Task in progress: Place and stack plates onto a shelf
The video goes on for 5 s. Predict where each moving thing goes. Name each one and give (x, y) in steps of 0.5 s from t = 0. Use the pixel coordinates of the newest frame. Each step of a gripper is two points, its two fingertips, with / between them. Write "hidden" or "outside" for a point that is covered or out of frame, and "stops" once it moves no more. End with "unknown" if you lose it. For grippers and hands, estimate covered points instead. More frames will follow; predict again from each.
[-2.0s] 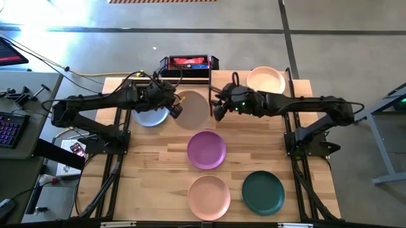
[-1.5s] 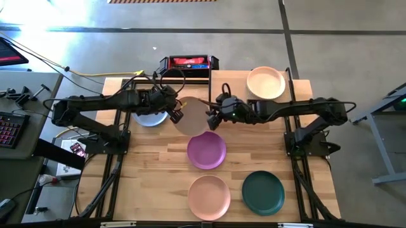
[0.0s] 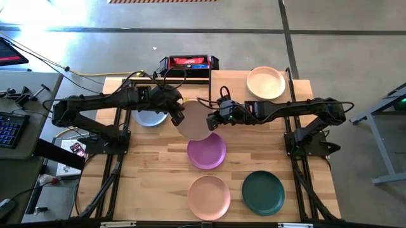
beige plate: (195, 120) (208, 109) (233, 90) (261, 76) (270, 73) (270, 73) (269, 75) (267, 78) (266, 79) stops
robot's left gripper: (183, 106)/(184, 108) (187, 97)/(189, 100) (184, 86)/(187, 90) (175, 73)/(179, 77) (168, 65)/(172, 69) (164, 60)/(168, 64) stops
robot's right gripper: (209, 114)/(209, 114) (222, 105)/(222, 105) (248, 88)/(249, 87) (276, 75)/(277, 75) (283, 76)/(284, 76) (282, 81)/(282, 82) (279, 82)/(280, 83) (277, 87)/(278, 87) (276, 87)/(277, 88) (275, 87)/(277, 91) (275, 88)/(277, 92)

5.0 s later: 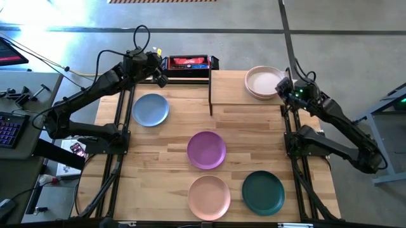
robot's left gripper: (162, 59)/(165, 62) (162, 58)/(165, 62) (162, 58)/(165, 62) (161, 59)/(165, 62) (161, 59)/(165, 62) (162, 59)/(165, 62) (162, 59)/(165, 62) (162, 59)/(165, 62) (161, 60)/(164, 63) (160, 72)/(163, 76) (161, 95)/(165, 97)
robot's right gripper: (275, 88)/(277, 92) (277, 92)/(279, 96) (277, 94)/(280, 98) (272, 91)/(274, 94) (248, 88)/(250, 91) (243, 88)/(245, 91) (247, 89)/(249, 92) (252, 88)/(254, 91) (255, 85)/(257, 87) (247, 85)/(249, 86) (247, 81)/(250, 81)

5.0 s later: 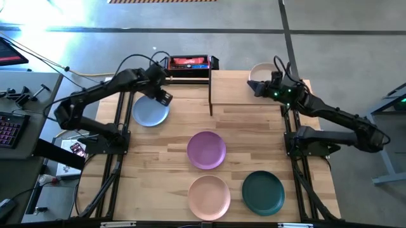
blue plate: (150, 110) (150, 110) (150, 110) (150, 110) (150, 110) (150, 110) (154, 106) (163, 93) (178, 68) (190, 53) (196, 54)
robot's left gripper: (161, 95)/(165, 97) (164, 107)/(167, 109) (166, 113)/(169, 115) (165, 115)/(168, 118) (165, 117)/(167, 120) (165, 118)/(167, 120) (166, 119)/(166, 119) (166, 110)/(166, 110) (171, 89)/(171, 89) (189, 72)/(189, 72) (189, 75)/(189, 75)
robot's right gripper: (247, 81)/(250, 81) (248, 81)/(250, 81) (248, 85)/(251, 85) (248, 86)/(251, 86) (248, 86)/(251, 86) (248, 87)/(251, 87) (247, 88)/(250, 88) (247, 81)/(248, 80) (251, 69)/(252, 67) (252, 66)/(253, 65) (257, 59)/(258, 57)

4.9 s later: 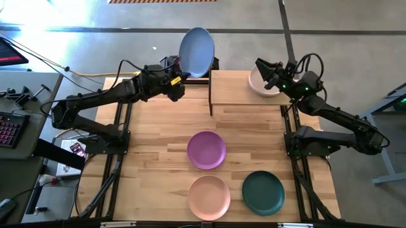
blue plate: (197, 53) (191, 62) (185, 73) (189, 72) (194, 71) (199, 70) (199, 72) (200, 72) (207, 69) (221, 70) (230, 76)
robot's left gripper: (189, 74)/(189, 74) (181, 80)/(181, 80) (174, 90)/(174, 90) (173, 92)/(173, 92) (180, 88)/(180, 88) (185, 85)/(185, 85) (186, 86)/(186, 86) (186, 85)/(186, 86) (187, 83)/(186, 86) (179, 75)/(180, 78) (180, 75)/(181, 79)
robot's right gripper: (257, 61)/(258, 59) (244, 53)/(247, 50) (229, 56)/(233, 55) (216, 67)/(220, 66) (214, 70)/(218, 69) (216, 70)/(220, 69) (218, 69)/(219, 69) (219, 69)/(219, 69) (223, 65)/(223, 65) (243, 64)/(243, 64) (251, 71)/(251, 71)

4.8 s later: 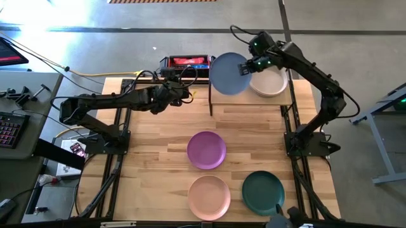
blue plate: (230, 73) (230, 79) (229, 83) (231, 82) (235, 82) (231, 82) (229, 85) stops
robot's left gripper: (179, 75)/(180, 79) (180, 75)/(181, 79) (180, 75)/(181, 79) (180, 75)/(181, 79) (180, 75)/(181, 79) (180, 75)/(181, 79) (180, 75)/(181, 79) (180, 75)/(181, 79) (180, 75)/(181, 79) (185, 92)/(186, 96) (190, 113)/(192, 116)
robot's right gripper: (248, 68)/(248, 68) (248, 74)/(248, 74) (244, 78)/(244, 78) (248, 77)/(248, 77) (254, 77)/(254, 77) (248, 76)/(248, 76) (244, 78)/(244, 78) (242, 76)/(244, 75) (243, 75)/(245, 74) (241, 77)/(243, 76) (239, 79)/(241, 78)

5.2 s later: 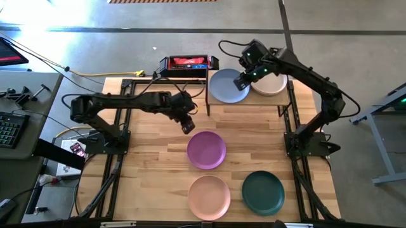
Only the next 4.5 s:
purple plate: (206, 150) (206, 150) (206, 150) (206, 150) (206, 150) (206, 146) (206, 135) (206, 124) (202, 106) (203, 95)
robot's left gripper: (191, 120)/(193, 122) (190, 122)/(192, 125) (190, 132)/(192, 134) (192, 137)/(193, 139) (194, 138)/(195, 140) (194, 140)/(195, 142) (196, 139)/(196, 139) (196, 116)/(196, 116) (187, 93)/(187, 94) (187, 83)/(187, 83)
robot's right gripper: (240, 82)/(242, 80) (236, 89)/(238, 88) (231, 99)/(233, 97) (231, 103)/(232, 101) (232, 102)/(234, 101) (232, 102)/(234, 101) (232, 102)/(234, 100) (228, 96)/(230, 94) (220, 83)/(222, 81) (218, 76)/(220, 72)

